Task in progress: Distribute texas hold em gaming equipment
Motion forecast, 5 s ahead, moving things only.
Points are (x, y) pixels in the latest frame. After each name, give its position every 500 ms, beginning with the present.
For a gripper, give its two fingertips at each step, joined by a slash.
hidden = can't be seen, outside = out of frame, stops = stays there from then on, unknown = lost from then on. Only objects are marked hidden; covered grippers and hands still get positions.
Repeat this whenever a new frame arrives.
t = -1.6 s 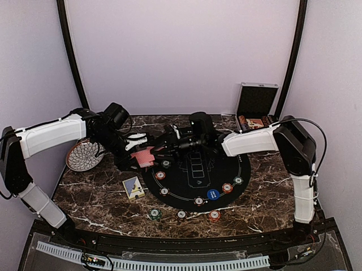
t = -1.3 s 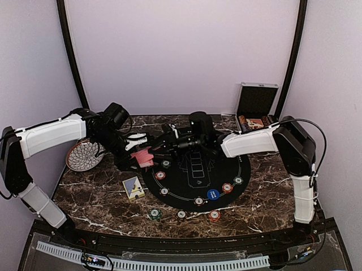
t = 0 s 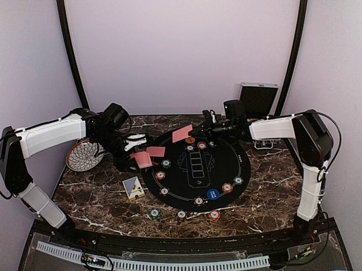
red-backed playing card: (182, 133) (197, 129) (203, 129) (207, 133) stops
right gripper: (188, 133)/(189, 135) (201, 128)/(202, 130) (206, 128)/(208, 130) (212, 126)/(214, 131) (199, 129)/(205, 138) (172, 140)/(180, 151) (151, 149)/(159, 161) (142, 152)/(151, 163) (136, 152)/(145, 165) (137, 154)/(145, 165) (140, 156)/(147, 165)

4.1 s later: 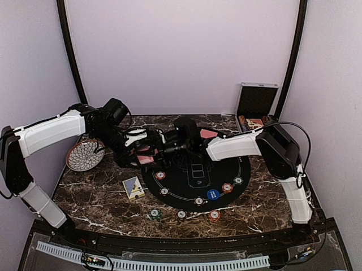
red-backed playing card: (144, 155) (144, 155) (145, 156) (146, 157) (146, 156) (147, 155) (148, 155) (149, 154) (153, 155) (181, 163) (201, 176)
right gripper: (135, 152)/(144, 165) (137, 154)/(145, 165) (140, 156)/(148, 165) (144, 156)/(150, 164) (147, 156)/(152, 162) (150, 156)/(153, 160) (152, 156)/(154, 159) (154, 152)/(156, 154) (159, 154)/(161, 156) (186, 161)/(188, 163) (206, 174)/(208, 175)

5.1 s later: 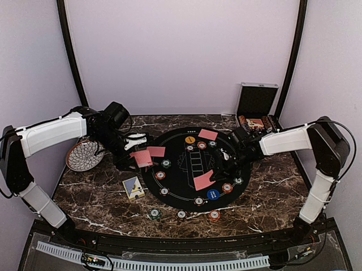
right gripper: (210, 178)/(212, 180) (215, 170)/(219, 176) (210, 145)/(216, 153) (192, 144)/(202, 153) (174, 143)/(187, 154) (155, 143)/(169, 156) (146, 153)/(154, 163) (139, 153)/(149, 165) (136, 153)/(145, 165) (140, 153)/(150, 164) (145, 151)/(153, 159)

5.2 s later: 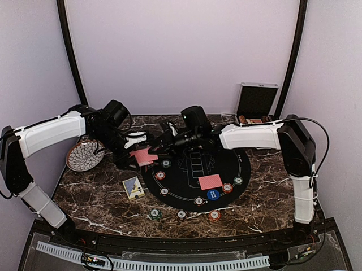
red-backed playing card: (146, 155) (153, 151) (160, 146) (165, 143) (158, 143) (155, 149) stops
right gripper: (148, 151)/(152, 155) (156, 147)/(159, 150) (163, 143)/(166, 145) (169, 139)/(171, 141) (161, 140)/(163, 142) (155, 142)/(165, 149) (154, 142)/(169, 150) (151, 146)/(164, 157) (143, 153)/(152, 164) (137, 154)/(147, 165) (133, 154)/(143, 166)

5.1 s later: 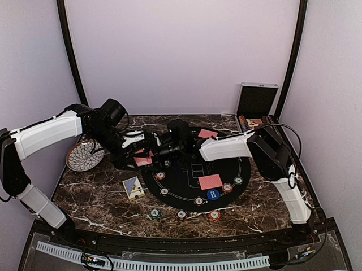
red-backed playing card: (142, 156) (143, 156) (143, 156) (143, 156) (143, 156) (155, 149) (177, 137) (199, 124) (201, 129) (202, 134) hidden
right gripper: (133, 155)/(142, 167) (137, 152)/(148, 165) (142, 152)/(152, 163) (145, 152)/(153, 159) (148, 152)/(152, 156) (161, 146)/(164, 148) (183, 134)/(185, 135) (205, 122)/(207, 123) (206, 123)/(211, 127) (204, 127)/(212, 133) (186, 140)/(196, 148)

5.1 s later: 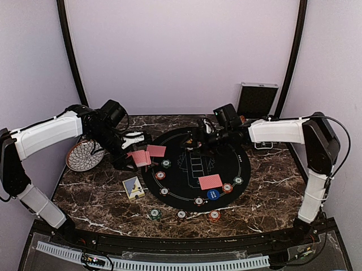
right gripper: (182, 143)/(191, 152) (159, 148)/(168, 159) (145, 150)/(154, 161) (144, 150)/(153, 162) (143, 151)/(153, 162) (143, 151)/(154, 161) (146, 149)/(151, 152) stops

